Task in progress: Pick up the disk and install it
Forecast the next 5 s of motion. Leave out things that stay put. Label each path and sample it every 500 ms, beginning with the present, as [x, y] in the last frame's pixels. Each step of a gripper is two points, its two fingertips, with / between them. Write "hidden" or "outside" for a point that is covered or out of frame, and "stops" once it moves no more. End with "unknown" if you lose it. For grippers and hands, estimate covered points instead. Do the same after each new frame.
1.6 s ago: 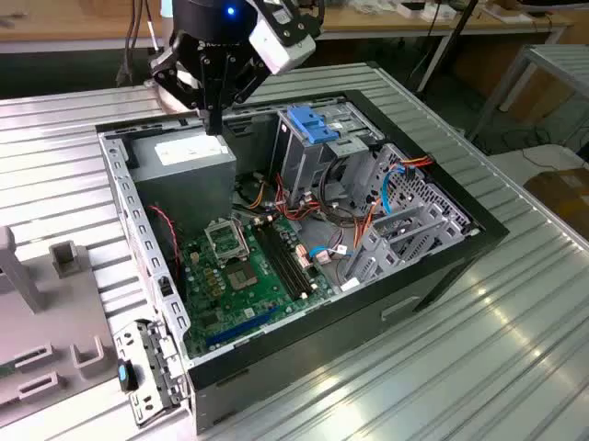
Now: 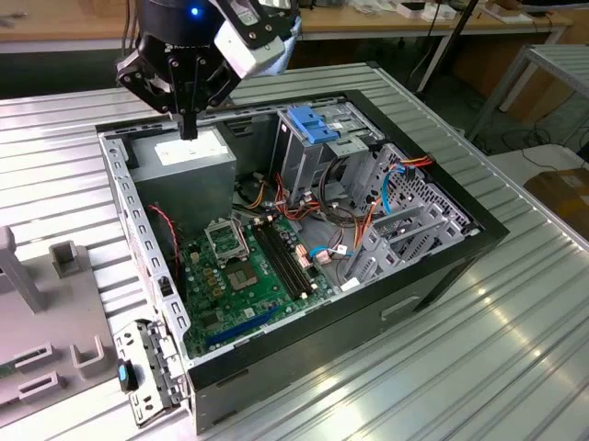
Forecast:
gripper: [193, 136]/[192, 137] [183, 138]/[182, 138] [174, 140]/[174, 140] [166, 141]/[165, 141] [158, 143]/[157, 143] [146, 143]/[145, 143] [137, 141]/[137, 142] [117, 141]/[116, 141] [96, 143]/[96, 143] [68, 146]/[67, 146] [41, 150]/[40, 150]

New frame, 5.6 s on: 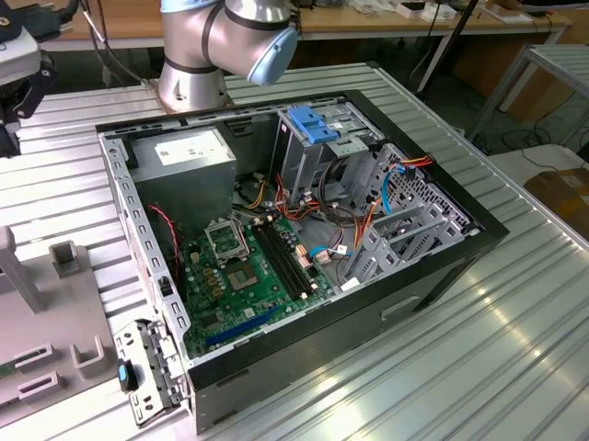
gripper: [9, 155]/[8, 155] outside outside outside outside outside outside outside stops

